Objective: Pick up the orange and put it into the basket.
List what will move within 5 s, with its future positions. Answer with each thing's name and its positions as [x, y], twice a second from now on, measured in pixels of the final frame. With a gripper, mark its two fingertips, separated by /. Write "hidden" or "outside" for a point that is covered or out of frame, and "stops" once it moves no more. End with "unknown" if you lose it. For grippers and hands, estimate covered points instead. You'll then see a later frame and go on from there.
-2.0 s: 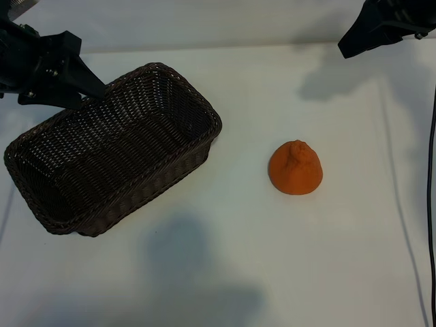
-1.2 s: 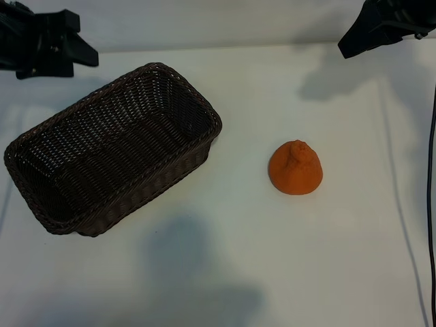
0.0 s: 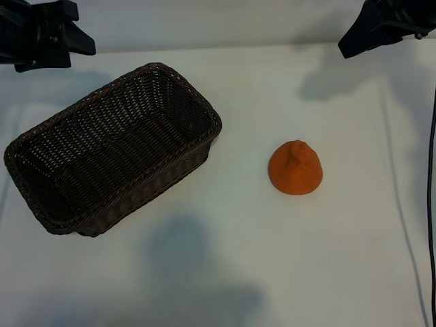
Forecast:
robot's left gripper: [70, 58]/[94, 46] [72, 61]/[96, 49] [62, 75]/[86, 60] outside/[8, 79] outside outside outside/[12, 158] outside/[6, 157] outside/[16, 165] outside/[27, 176] [29, 206]/[54, 189]

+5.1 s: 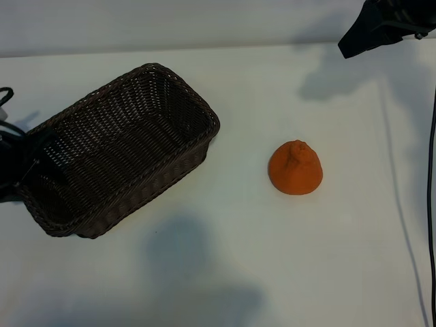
dark brown wicker basket: [114, 151] [126, 150] [130, 163] [118, 114] [107, 74] [108, 83] [130, 89] [158, 84] [167, 84] [173, 97] [169, 115]
robot's left gripper: [36, 200]/[60, 183] [50, 190]/[58, 185] [52, 198]/[60, 193] [41, 160]/[49, 154] [19, 107]/[27, 102] [16, 109]/[24, 104] [42, 112]/[50, 108] [75, 96]/[82, 93] [83, 91]/[91, 89] [99, 99]/[106, 97] [89, 111]/[97, 109]

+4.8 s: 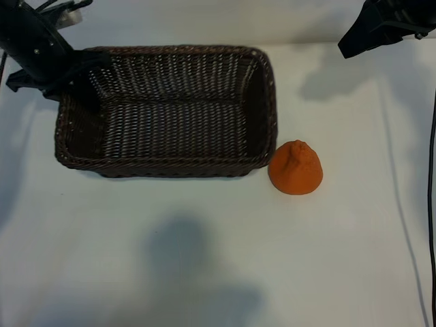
dark brown wicker basket: [168, 112] [172, 122] [176, 128] [180, 134] [183, 134] stops
robot's left gripper: [91, 109]/[99, 108] [97, 126]/[105, 124] [108, 137]/[115, 135] [109, 135]/[116, 134] [110, 133]/[117, 131] [110, 129]/[119, 127] [108, 130]/[126, 125] [102, 130]/[120, 124] [81, 113]/[101, 108] [67, 86]/[87, 81] [61, 76]/[82, 71]

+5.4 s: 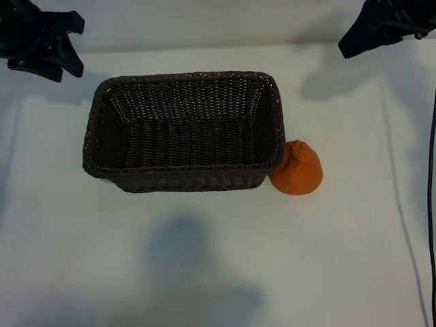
robot's left gripper: [61, 76]/[82, 71] [61, 76]/[82, 71] [67, 74]/[88, 68] [76, 118]/[95, 112] [86, 121]/[104, 114] [95, 115]/[112, 107] [96, 113]/[113, 106] [100, 110]/[116, 102] stops
robot's right gripper: [344, 51]/[363, 44] [344, 51]/[363, 44] [345, 51]/[363, 44] [345, 51]/[363, 44] [345, 51]/[363, 44] [345, 51]/[363, 44] [345, 51]/[363, 44] [344, 50]/[363, 45] [343, 50]/[365, 45] [342, 51]/[368, 46] [361, 58]/[388, 50]

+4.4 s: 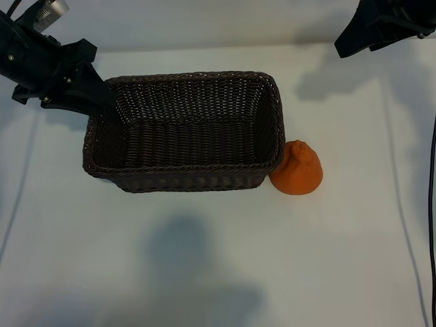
robot's right gripper: [342, 50]/[367, 45] [360, 57]/[387, 50] [359, 70]/[386, 64] [355, 73]/[381, 68] [344, 96]/[369, 93] [338, 128]/[360, 125] [319, 132]/[339, 127] [311, 140]/[331, 134] [305, 153]/[324, 143] [300, 158]/[319, 150] [284, 173]/[302, 164]

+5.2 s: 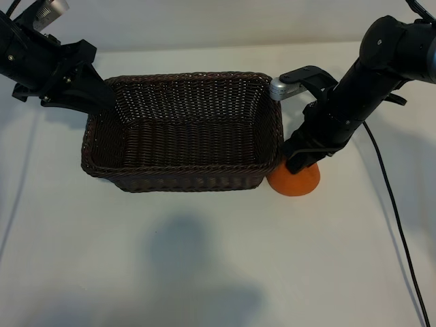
orange with knobbed top: [293, 170] [298, 165] [312, 158] [323, 130] [327, 90] [315, 82] [301, 81] [259, 81] [212, 85] [207, 111] [209, 127]
robot's right gripper: [290, 171]/[300, 166] [302, 170]/[304, 169] [325, 153]/[327, 152] [330, 104]/[332, 103] [339, 76]/[341, 75] [332, 76]/[334, 75] [312, 75]/[314, 74] [267, 61]/[269, 61] [216, 80]/[218, 79] [207, 102]/[209, 101] [211, 125]/[213, 124]

